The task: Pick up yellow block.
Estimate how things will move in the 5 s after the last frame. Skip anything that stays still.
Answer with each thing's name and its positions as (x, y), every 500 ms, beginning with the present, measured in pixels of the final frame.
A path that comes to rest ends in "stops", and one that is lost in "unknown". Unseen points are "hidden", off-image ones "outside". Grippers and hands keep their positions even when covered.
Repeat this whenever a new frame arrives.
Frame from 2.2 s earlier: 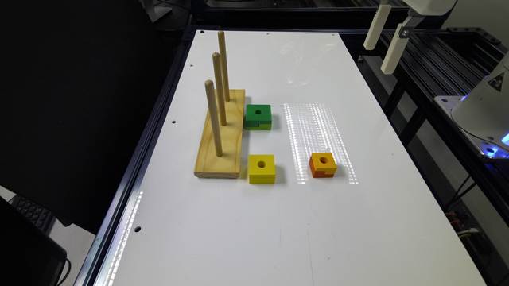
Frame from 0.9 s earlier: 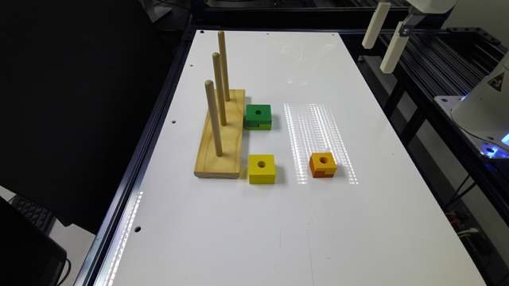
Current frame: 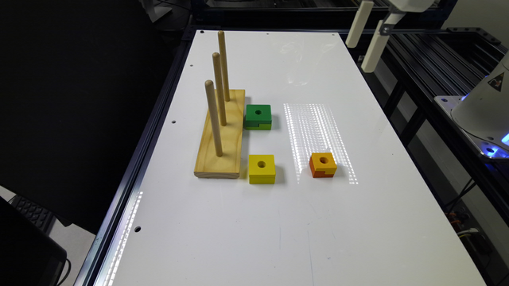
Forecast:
gripper: (357, 47) (342, 50) (335, 54) (321, 60) (312, 63) (302, 67) (292, 78) (284, 86) (286, 89) (283, 105) (282, 111)

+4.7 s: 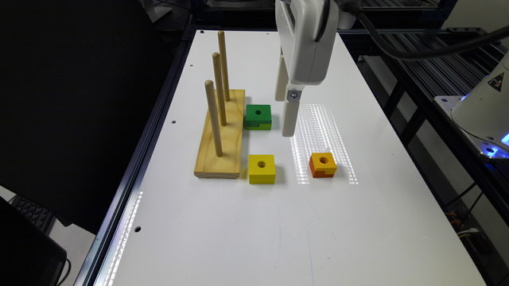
gripper: (282, 106) (280, 119) (277, 119) (260, 125) (257, 134) (256, 149) (256, 152) (254, 159) (252, 164) (251, 169) (251, 169)

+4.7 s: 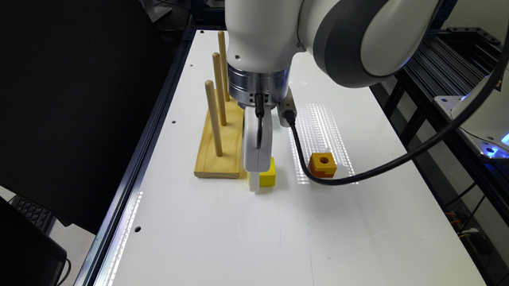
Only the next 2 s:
yellow block: (262, 172) (265, 163) (267, 154) (270, 145) (274, 124)
gripper: (251, 169) (252, 168) (256, 158) (259, 143) (264, 122)

